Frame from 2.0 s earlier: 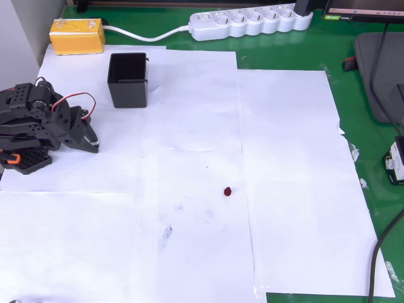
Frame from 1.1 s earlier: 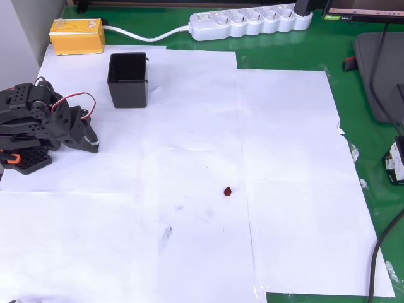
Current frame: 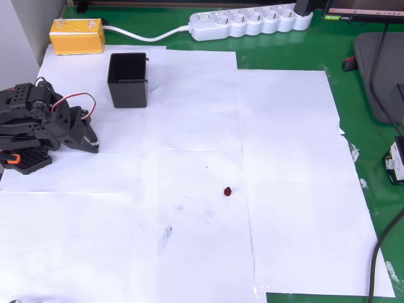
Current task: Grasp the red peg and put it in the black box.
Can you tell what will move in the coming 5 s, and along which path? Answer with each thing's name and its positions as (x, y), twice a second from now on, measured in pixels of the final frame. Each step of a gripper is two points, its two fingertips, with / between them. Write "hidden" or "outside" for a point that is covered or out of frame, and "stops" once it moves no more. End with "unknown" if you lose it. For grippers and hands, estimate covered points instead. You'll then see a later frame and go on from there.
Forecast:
black robot gripper: (98, 146)/(98, 151) (121, 138)/(121, 143) (143, 139)/(143, 144) (144, 153)/(144, 157) (149, 157)/(149, 161) (157, 163)/(157, 167) (160, 172)/(160, 177) (175, 175)/(173, 184) (199, 171)/(193, 188) (215, 164)/(210, 191) (222, 165)/(218, 193)

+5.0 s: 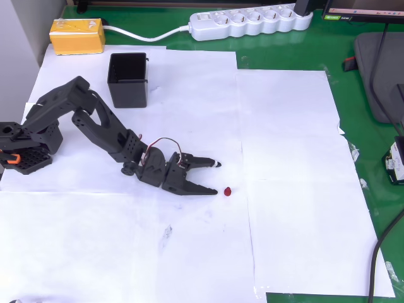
red peg: (227, 191) (227, 191) (227, 191) (227, 191) (227, 191) (227, 191) (227, 191) (226, 190) (226, 185) (217, 116) (169, 85)
black robot gripper: (222, 165)/(218, 193) (225, 171)/(220, 199) (231, 174)/(227, 203) (233, 174)/(228, 203) (233, 173)/(229, 201) (234, 172)/(230, 199) (234, 173)/(230, 198) (232, 181)/(229, 197) (229, 182)/(228, 191) (220, 114)/(218, 122) (170, 83)/(167, 93)

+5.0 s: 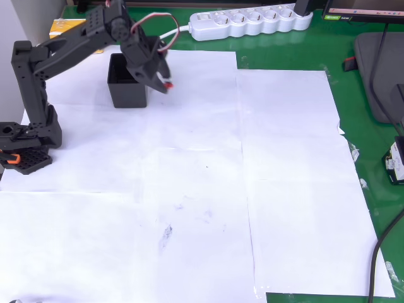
red peg: (169, 85) (139, 59) (129, 62) (124, 73) hidden hidden hidden hidden hidden hidden hidden
black robot gripper: (170, 83)/(167, 93) (139, 57)/(136, 66) (129, 60)/(125, 69) (124, 71)/(119, 78) (130, 60)/(122, 76) (128, 67)/(123, 77) (126, 62)/(124, 70) (102, 133)/(101, 138) (100, 142)/(99, 147) (98, 148)/(97, 153) (98, 148)/(97, 153)

